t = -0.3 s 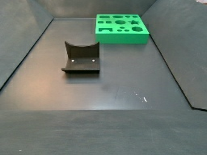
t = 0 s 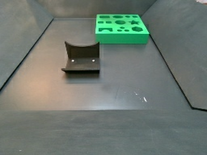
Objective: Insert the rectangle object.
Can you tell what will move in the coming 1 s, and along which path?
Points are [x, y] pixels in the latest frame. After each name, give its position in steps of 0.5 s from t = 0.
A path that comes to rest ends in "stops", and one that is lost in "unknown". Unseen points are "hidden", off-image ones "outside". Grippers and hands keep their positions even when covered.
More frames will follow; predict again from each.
blue rectangular block: hidden [104, 0] [105, 7]

